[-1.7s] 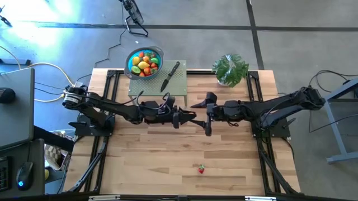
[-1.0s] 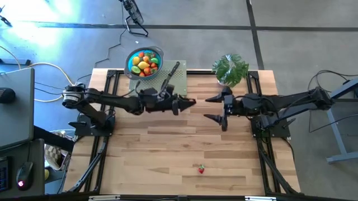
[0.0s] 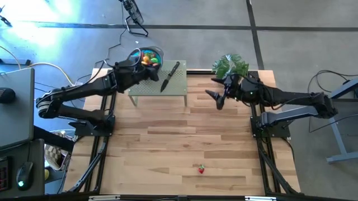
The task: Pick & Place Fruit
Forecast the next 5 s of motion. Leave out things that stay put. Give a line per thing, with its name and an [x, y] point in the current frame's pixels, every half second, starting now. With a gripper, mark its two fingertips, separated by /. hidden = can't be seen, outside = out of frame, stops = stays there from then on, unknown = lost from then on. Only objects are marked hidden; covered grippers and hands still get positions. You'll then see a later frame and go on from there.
small orange fruit: [155, 66] [149, 63] [143, 60] [140, 59] hidden hidden [140, 59] stops
robot's left gripper: [158, 63]/[161, 64] [138, 55]/[143, 55] [135, 55]/[139, 55] [137, 57]/[144, 57] [136, 46]/[144, 47] [154, 59]/[157, 61] [167, 71]/[167, 72] [177, 97]/[178, 98] [180, 101]/[180, 102] [180, 114]/[180, 115] [180, 115]/[180, 115]
robot's right gripper: [205, 91]/[211, 80] [207, 82]/[214, 73] [208, 80]/[215, 71] [208, 80]/[215, 71] [208, 80]/[215, 71] [208, 77]/[215, 68] [207, 79]/[213, 71] [204, 93]/[207, 84] [204, 105]/[205, 94] [205, 114]/[206, 103] [199, 136]/[201, 127]

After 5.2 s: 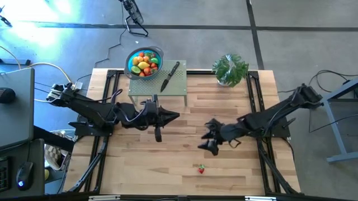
robot's right gripper: [198, 145]/[201, 137] [202, 164]/[206, 157] [198, 170]/[202, 162] [198, 167]/[202, 161] [199, 167]/[202, 161] [199, 168]/[203, 162] [202, 168]/[204, 164] [202, 168]/[204, 164] [199, 167]/[201, 164] [200, 167]/[202, 164] [210, 162]/[211, 157]

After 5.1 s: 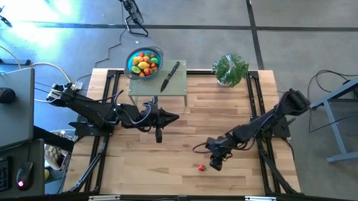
red strawberry: [202, 167] [202, 167] [202, 167] [202, 167] [202, 167] [202, 168] [202, 170] [195, 156] [188, 142] [182, 126] [177, 109]
robot's left gripper: [179, 117]/[179, 118] [179, 117]/[179, 118] [179, 118]/[179, 118] [179, 118]/[179, 118] [179, 118]/[179, 118] [179, 118]/[179, 118] [179, 118]/[179, 118] [178, 113]/[178, 114] [172, 107]/[172, 107] [172, 94]/[172, 94] [159, 81]/[159, 82]
robot's right gripper: [210, 163]/[212, 159] [207, 166]/[209, 162] [206, 166]/[208, 162] [207, 170]/[209, 165] [205, 169]/[207, 165] [206, 169]/[207, 168] [207, 169]/[207, 169] [201, 160]/[201, 160] [194, 143]/[194, 143] [188, 127]/[188, 127] [184, 111]/[184, 111]

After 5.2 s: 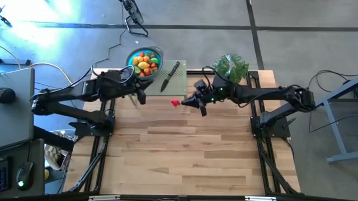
red strawberry: [176, 103] [168, 85] [165, 83] [161, 82] [159, 81] stops
robot's left gripper: [153, 80]/[154, 80] [140, 81]/[140, 82] [140, 84]/[140, 84] [141, 82]/[141, 83] [148, 79]/[152, 87] [155, 80]/[159, 91] [160, 78]/[165, 89] [160, 78]/[164, 88] [161, 80]/[164, 87] stops
robot's right gripper: [182, 104]/[182, 104] [175, 87]/[175, 87] [166, 84]/[166, 83] [165, 83]/[165, 82] [165, 83]/[165, 82] [165, 83]/[165, 83] [165, 85]/[165, 85] stops

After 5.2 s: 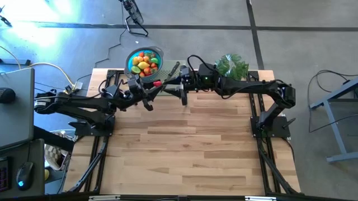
red strawberry: [158, 84] [147, 71] [138, 59] [140, 64] [143, 68] [145, 72] stops
robot's left gripper: [161, 81]/[163, 86] [149, 69]/[152, 74] [140, 57]/[143, 59] [135, 58]/[140, 59] [141, 67]/[146, 68] [142, 67]/[146, 68] [142, 59]/[148, 62] [148, 62]/[149, 63] [148, 62]/[148, 63] [148, 62]/[148, 63] [156, 76]/[156, 76]
robot's right gripper: [165, 89]/[165, 83] [169, 87]/[174, 76] [171, 90]/[176, 80] [171, 88]/[177, 78] [171, 88]/[177, 78] [171, 88]/[177, 78] [171, 89]/[176, 79] [171, 91]/[174, 83] [172, 85]/[172, 83] [173, 82]/[173, 81] [171, 89]/[171, 89]

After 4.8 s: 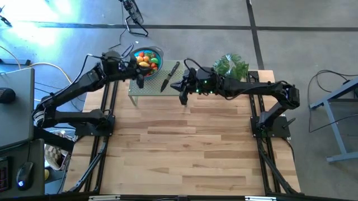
robot's left gripper: [153, 69]/[153, 69] [160, 86]/[160, 86] [162, 102]/[162, 102] [144, 103]/[144, 103] [134, 106]/[134, 106] [127, 107]/[127, 107] [126, 110]/[126, 110] [133, 118]/[133, 118] [138, 126]/[138, 126] [140, 128]/[140, 128] [140, 128]/[140, 128]
robot's right gripper: [171, 85]/[171, 85] [173, 91]/[173, 91] [179, 99]/[179, 99] [179, 100]/[179, 100] [180, 99]/[180, 99] [180, 99]/[180, 99] [180, 99]/[180, 99] [179, 99]/[179, 98] [179, 97]/[179, 97] [182, 96]/[182, 96] [195, 88]/[195, 88]

